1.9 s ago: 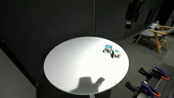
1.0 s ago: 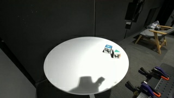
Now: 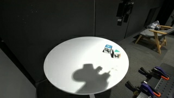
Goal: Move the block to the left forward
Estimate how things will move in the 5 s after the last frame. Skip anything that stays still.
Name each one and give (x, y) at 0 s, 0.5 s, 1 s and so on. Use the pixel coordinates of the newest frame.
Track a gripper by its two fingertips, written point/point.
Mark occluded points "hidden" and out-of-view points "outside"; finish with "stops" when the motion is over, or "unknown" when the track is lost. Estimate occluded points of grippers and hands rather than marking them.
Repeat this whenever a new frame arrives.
gripper: (126, 23)/(120, 26) (121, 25)/(114, 27) (122, 31)/(115, 33) (121, 35)/(114, 37) (120, 35)/(112, 37) (119, 35)/(112, 37) (117, 37)/(111, 39) (116, 38)/(111, 40) (115, 40)/(110, 42) (114, 42)/(110, 45) (113, 44)/(109, 47)

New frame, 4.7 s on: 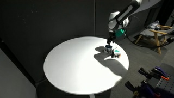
blue picture block: (108, 49) (108, 49) (108, 49) (108, 49) (108, 49) (108, 49) (108, 49) (108, 49) (107, 48) (106, 46) (105, 47)
gripper: (113, 43)/(109, 46) (112, 44)/(108, 47) (111, 44)/(107, 47) (111, 44)/(108, 47) (111, 44)/(108, 48) (112, 45)/(108, 48) (112, 45)/(108, 48) (111, 46)/(109, 48) (110, 45)/(109, 45) (108, 43)/(108, 43) (108, 43)/(108, 43)

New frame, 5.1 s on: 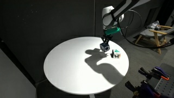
blue picture block: (105, 47) (102, 50) (103, 52) (103, 53) (104, 55) (105, 57) (103, 59) (101, 62) (101, 64) (101, 66) (101, 66)
gripper: (108, 44)/(107, 44) (106, 47)/(105, 47) (107, 49)/(106, 49) (107, 50)/(106, 50) (107, 50)/(107, 50) (109, 53)/(108, 53) (107, 55)/(106, 56) (104, 58)/(104, 58) (104, 61)/(104, 61) (106, 62)/(102, 62) (110, 61)/(101, 61)

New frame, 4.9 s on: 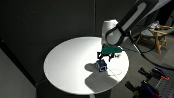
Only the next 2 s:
gripper: (109, 61)/(101, 62) (112, 58)/(104, 60) (115, 52)/(107, 55) (118, 47)/(110, 50) (121, 44)/(114, 47)

